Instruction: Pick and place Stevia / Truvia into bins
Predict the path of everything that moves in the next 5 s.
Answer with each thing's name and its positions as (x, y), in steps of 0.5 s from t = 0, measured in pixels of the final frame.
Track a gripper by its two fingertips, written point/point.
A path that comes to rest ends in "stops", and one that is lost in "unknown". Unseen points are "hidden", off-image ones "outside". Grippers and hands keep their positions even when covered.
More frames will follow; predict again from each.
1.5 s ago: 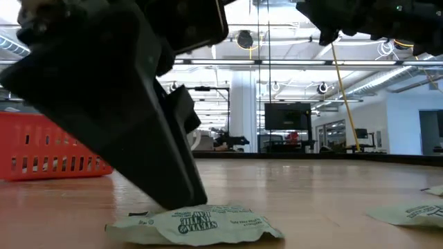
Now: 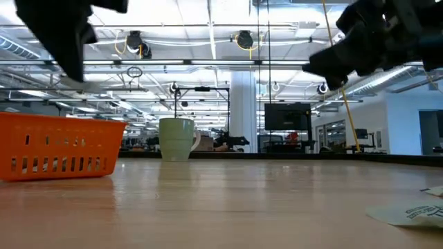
pale green Stevia packet: hidden hidden hidden hidden hidden hidden hidden hidden hidden (293, 76) (277, 81)
robot's left gripper: (83, 84)/(83, 83) (68, 114)/(67, 114) (97, 110)/(91, 112) (184, 54)/(184, 46) (194, 58)/(195, 53) (200, 65)/(202, 62) (200, 66)/(202, 63) (199, 66)/(201, 64) (199, 66)/(201, 64) (237, 39)/(244, 31) (269, 63)/(276, 60)
robot's right gripper: (308, 59)/(302, 67) (324, 66)/(316, 76) (330, 58)/(320, 67) (371, 47)/(350, 60) outside outside outside outside outside (304, 73)/(304, 73) (275, 72)/(275, 72)

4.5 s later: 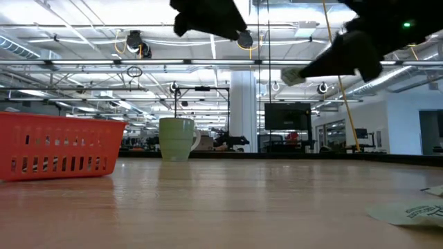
pale green Stevia packet: (293, 76) (277, 81) (265, 83) (260, 71) (238, 66) (190, 76) (112, 104) (66, 120) hidden hidden hidden
robot's left gripper: (237, 39)/(244, 31) (269, 63)/(276, 60) (265, 63)/(272, 60) (256, 78)/(262, 75) (257, 78)/(257, 78) (145, 66)/(145, 66) (59, 104)/(58, 104) (65, 110)/(62, 111) (74, 110)/(73, 108) (78, 109)/(77, 106) (84, 109)/(83, 106)
robot's right gripper: (304, 73)/(304, 73) (275, 72)/(275, 72) (278, 82)/(278, 81) (272, 70)/(272, 70) (273, 73)/(273, 72) (292, 101)/(291, 99) stops

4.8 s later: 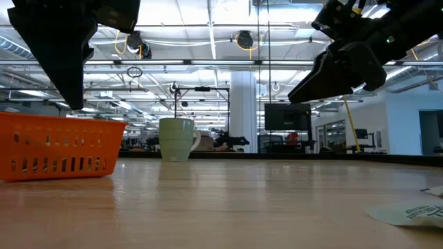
pale green Stevia packet: (437, 191) (437, 191) (437, 191) (437, 191) (437, 191) (437, 191) hidden (391, 149) (310, 109) (286, 98) (248, 101)
robot's left gripper: (78, 109)/(77, 106) (128, 99)/(130, 92) (226, 30)/(229, 7) (252, 93)/(252, 66) (258, 104)/(260, 84) (259, 107)/(262, 90) (260, 107)/(264, 89) (293, 79)/(307, 61) (295, 81)/(309, 65) (292, 87)/(303, 75) (286, 95)/(287, 95)
robot's right gripper: (291, 99)/(290, 97) (293, 103)/(288, 95) (276, 73)/(275, 71) (274, 60)/(274, 59) outside/(427, 103) outside outside (375, 128)/(375, 128) (313, 81)/(313, 81) (301, 69)/(301, 69) (297, 72)/(294, 72)

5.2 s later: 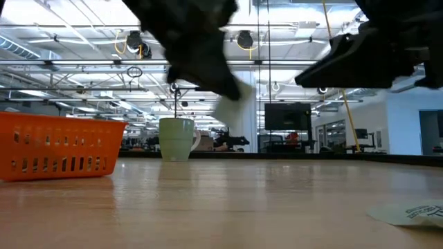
pale green Stevia packet: (415, 214) (415, 214) (415, 214) (415, 214) (415, 214) (412, 210) (378, 186) (253, 97) (235, 75) (228, 76) (174, 85)
robot's left gripper: (247, 98)/(247, 98) (118, 84)/(118, 84) (91, 108)/(93, 108) (106, 102)/(114, 101) (156, 73)/(163, 69) (172, 63)/(179, 57) (176, 61)/(183, 55) (220, 50)/(225, 42) (226, 78)/(232, 71) (232, 71)/(233, 71) (180, 80)/(180, 80)
robot's right gripper: (301, 81)/(296, 80) (312, 92)/(303, 94) (316, 91)/(307, 96) (354, 71)/(330, 88) outside/(399, 176) outside/(434, 208) (390, 174)/(389, 174) (262, 101)/(262, 101) (246, 74)/(246, 74) (243, 77)/(243, 76) (252, 103)/(252, 97)

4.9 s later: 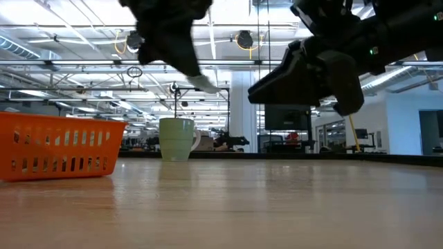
pale green Stevia packet: (202, 83) (64, 95) hidden hidden hidden hidden hidden hidden hidden hidden hidden
robot's left gripper: (205, 78)/(205, 78) (69, 93)/(70, 93) (86, 92)/(88, 93) (113, 63)/(116, 65) (105, 30)/(112, 29) (120, 67)/(124, 64) (132, 41)/(132, 34) (123, 62)/(122, 56) (119, 83)/(117, 78) (118, 93)/(115, 89) (118, 93)/(116, 89)
robot's right gripper: (249, 97)/(250, 92) (254, 107)/(253, 100) (251, 100)/(251, 94) (308, 16)/(305, 16) (371, 53)/(361, 58) outside/(388, 4) outside outside/(389, 5) (379, 15)/(365, 24) (398, 27)/(378, 37) (417, 48)/(391, 57)

